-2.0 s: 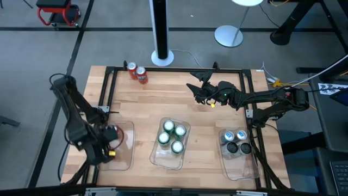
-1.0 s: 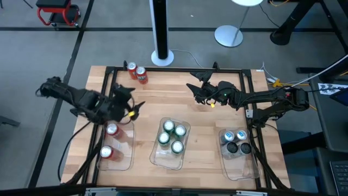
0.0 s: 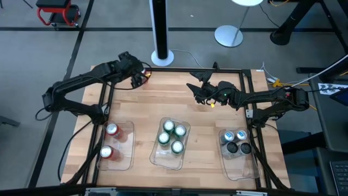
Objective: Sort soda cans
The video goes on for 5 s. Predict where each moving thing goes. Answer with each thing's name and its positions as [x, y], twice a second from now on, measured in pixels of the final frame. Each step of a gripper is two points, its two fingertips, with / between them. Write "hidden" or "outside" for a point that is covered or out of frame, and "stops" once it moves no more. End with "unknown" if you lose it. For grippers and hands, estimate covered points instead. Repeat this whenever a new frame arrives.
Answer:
red soda can: [142, 75] [142, 75] [142, 75] [142, 75] [143, 76] [143, 76] [144, 76] [144, 77] [145, 77] [143, 79] [133, 95]
robot's left gripper: [135, 60]/[140, 73] [138, 64]/[141, 76] [138, 64]/[140, 76] [140, 64]/[143, 75] [141, 68]/[144, 78] [141, 69]/[145, 79] [141, 70]/[145, 80] [143, 72]/[145, 80] [143, 72]/[146, 80] [143, 70]/[146, 79] [131, 87]/[135, 96]

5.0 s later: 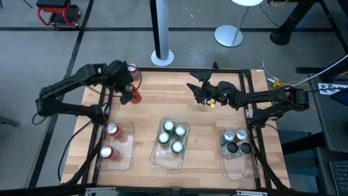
red soda can: [133, 95] [123, 113] [122, 128] [124, 130] stops
robot's left gripper: [131, 87]/[135, 96] [122, 107]/[125, 115] [121, 119]/[125, 129] [124, 123]/[128, 133] [126, 126]/[129, 135] [126, 126]/[128, 138] [129, 117]/[132, 129] [133, 89]/[140, 100] [137, 76]/[145, 85] [139, 63]/[147, 72] [130, 55]/[140, 62]

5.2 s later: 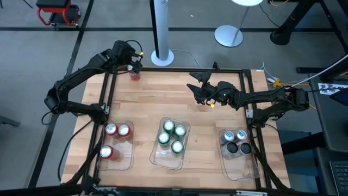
red soda can: [134, 72] [134, 72] [134, 72] [134, 72] [134, 72] [134, 72] [135, 72] [136, 76] [138, 95] [136, 119] [128, 137]
robot's left gripper: [129, 54]/[139, 62] [129, 59]/[138, 65] [127, 63]/[137, 69] [128, 63]/[137, 68] [129, 65]/[138, 70] [130, 68]/[139, 73] [131, 69]/[138, 74] [131, 71]/[138, 77] [135, 88]/[141, 96] [134, 111]/[138, 121] [127, 129]/[130, 139]

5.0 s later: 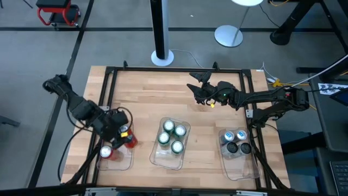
red soda can: [128, 137] [125, 145] [124, 149] stops
robot's left gripper: [127, 129]/[130, 139] [122, 141]/[125, 152] [124, 145]/[127, 156] [124, 144]/[127, 156] [122, 143]/[125, 155] [132, 121]/[132, 135] [149, 100]/[148, 115] [143, 79]/[147, 92] [137, 82]/[141, 94] [135, 84]/[138, 95] [135, 86]/[139, 97]
robot's right gripper: [187, 84]/[190, 73] [187, 83]/[190, 73] [187, 83]/[190, 73] [187, 83]/[190, 73] [187, 83]/[190, 73] [187, 83]/[190, 73] [187, 84]/[189, 73] [183, 91]/[185, 81] [197, 90]/[197, 90] [209, 99]/[209, 99] [213, 102]/[214, 101]

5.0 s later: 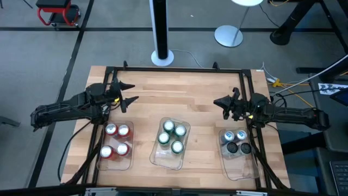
robot's left gripper: [135, 86]/[139, 97] [137, 93]/[138, 98] [137, 101]/[137, 101] stops

